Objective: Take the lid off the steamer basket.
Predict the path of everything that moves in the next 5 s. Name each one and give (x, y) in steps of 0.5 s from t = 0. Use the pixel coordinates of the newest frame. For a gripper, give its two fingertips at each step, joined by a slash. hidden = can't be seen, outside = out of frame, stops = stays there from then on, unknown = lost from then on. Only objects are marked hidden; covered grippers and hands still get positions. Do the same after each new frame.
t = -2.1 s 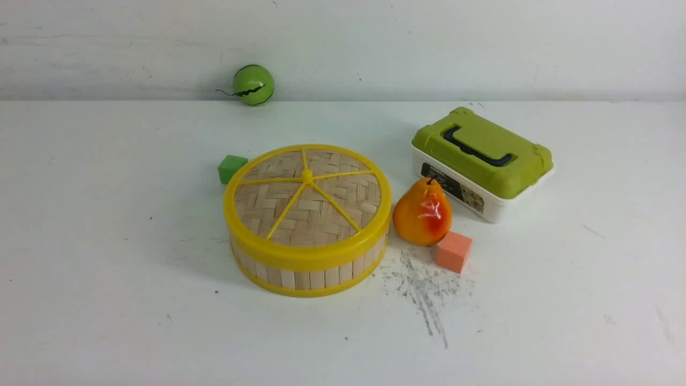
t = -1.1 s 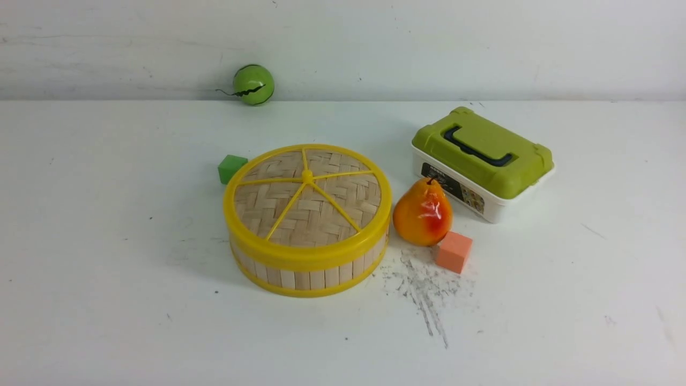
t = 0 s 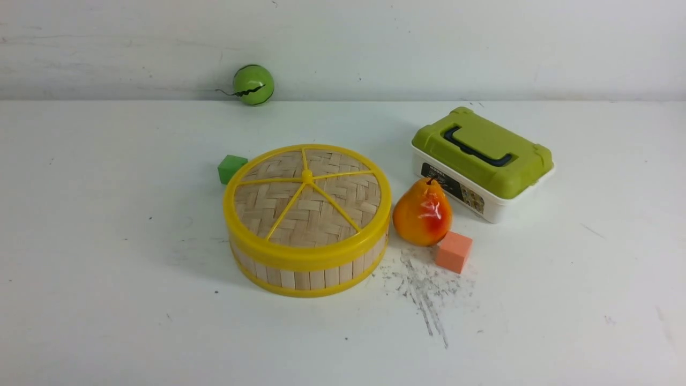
robot's left gripper: outside outside outside (152, 308)/(152, 308) (239, 223)/(239, 223) (251, 167)/(251, 167) (299, 150)/(320, 156) (304, 170)/(326, 176) (304, 169)/(325, 174) (302, 169)/(322, 173) (306, 170)/(316, 172)

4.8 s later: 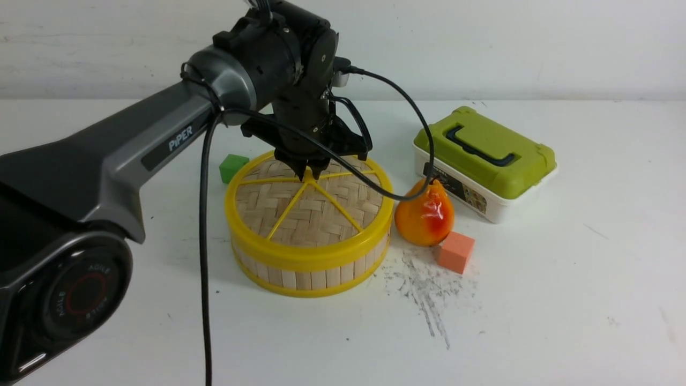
yellow-rimmed woven steamer lid: (308, 204) (308, 204) (308, 204) (279, 122) (105, 146) (110, 243) (123, 263) stops
robot's left gripper: (306, 170)/(317, 172) (302, 169)/(320, 172) (306, 172)/(315, 174) (283, 85)/(294, 87) (55, 64)/(69, 64) (110, 231)/(120, 230) (100, 219)/(130, 213) outside outside (48, 351)/(48, 351) outside

